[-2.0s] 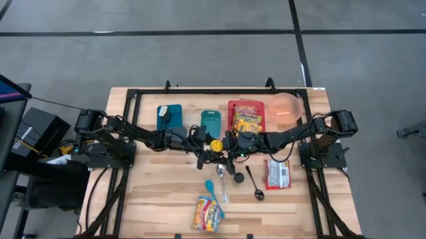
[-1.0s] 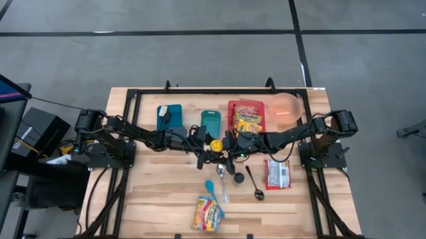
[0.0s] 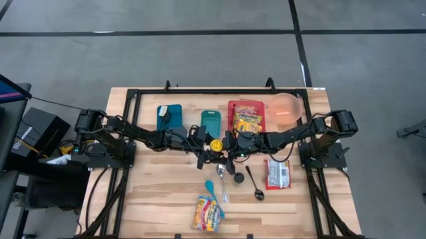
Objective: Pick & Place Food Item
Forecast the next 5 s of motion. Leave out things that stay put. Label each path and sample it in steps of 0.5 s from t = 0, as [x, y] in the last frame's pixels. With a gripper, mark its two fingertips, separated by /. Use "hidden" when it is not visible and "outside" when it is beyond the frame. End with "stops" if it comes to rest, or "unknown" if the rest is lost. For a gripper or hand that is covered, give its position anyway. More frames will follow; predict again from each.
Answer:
yellow-capped bottle: [216, 149] [216, 149] [216, 149] [216, 149] [216, 149] [211, 144] [206, 139] [199, 130] [186, 116] [176, 113] [171, 111]
robot's left gripper: [223, 144]/[224, 153] [223, 144]/[224, 153] [223, 144]/[224, 153] [223, 144]/[224, 153] [223, 145]/[223, 154] [223, 145]/[223, 153] [217, 139]/[218, 148] [203, 122]/[207, 131] [186, 107]/[193, 113] [175, 104]/[182, 108] [170, 102]/[177, 104]
robot's right gripper: [211, 160]/[211, 152] [211, 160]/[211, 152] [211, 160]/[211, 152] [211, 161]/[211, 152] [211, 162]/[211, 151] [215, 164]/[215, 152] [223, 166]/[223, 154] [227, 159]/[228, 145] [230, 154]/[232, 140] stops

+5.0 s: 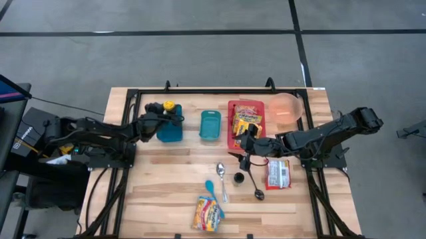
yellow-capped bottle: [171, 111] [172, 112] [173, 112] [173, 113] [172, 113] [175, 113] [173, 118] [170, 122] stops
robot's left gripper: [170, 102]/[177, 104] [169, 103]/[177, 106] [171, 105]/[179, 107] [170, 105]/[178, 106] [170, 104]/[178, 106] [173, 104]/[181, 106] [177, 110]/[185, 113] [169, 113]/[176, 117] stops

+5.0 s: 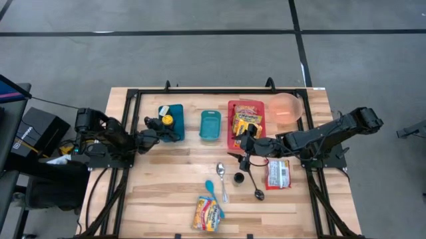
robot's left gripper: [169, 116]/[176, 120] [169, 116]/[175, 120] [168, 116]/[177, 121] [168, 115]/[178, 120] [168, 112]/[177, 118] [169, 110]/[177, 116] [184, 119]/[187, 127] [192, 133]/[193, 141] [198, 147]/[198, 156] [196, 159]/[196, 167] [202, 168]/[203, 176]

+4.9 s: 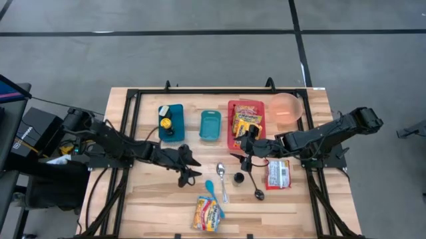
robot's left gripper: [201, 166]/[201, 174] [202, 172]/[204, 179] [204, 174]/[205, 181] [203, 179]/[205, 186] [205, 178]/[207, 186] [208, 180]/[209, 187] [209, 182]/[209, 187] [210, 183]/[210, 187] [210, 183]/[210, 186] stops

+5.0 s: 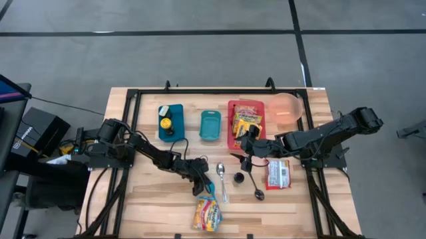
blue plastic spoon: [214, 199] [215, 199] [216, 196] [213, 184] [212, 172] [211, 156] [209, 141] [210, 131] [211, 130] stops
robot's left gripper: [210, 183]/[210, 183] [211, 183]/[211, 183] [212, 179]/[212, 179] [208, 167]/[208, 168] [206, 155]/[206, 155] [204, 139]/[204, 139] [201, 125]/[201, 125] [201, 116]/[201, 116] [203, 118]/[203, 118] [205, 115]/[205, 115] [206, 115]/[206, 115]
robot's right gripper: [231, 153]/[234, 140] [231, 153]/[234, 140] [231, 154]/[235, 140] [231, 154]/[235, 140] [231, 154]/[235, 140] [231, 153]/[235, 140] [231, 153]/[235, 140] [231, 153]/[235, 139] [232, 146]/[236, 133] [232, 140]/[236, 127] [231, 141]/[236, 128]

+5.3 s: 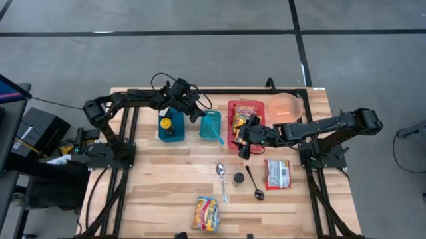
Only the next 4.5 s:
robot's left gripper: [205, 115]/[206, 115] [206, 114]/[206, 114] [205, 113]/[206, 114] [205, 113]/[206, 115] [205, 110]/[206, 113] [209, 108]/[210, 111] [214, 125]/[214, 129] [215, 142]/[215, 146] stops
robot's right gripper: [231, 141]/[235, 128] [231, 141]/[235, 128] [231, 141]/[235, 128] [231, 141]/[235, 128] [231, 141]/[235, 128] [231, 141]/[235, 128] [233, 141]/[237, 128] [242, 148]/[245, 136] [251, 174]/[252, 160] [251, 182]/[255, 169]

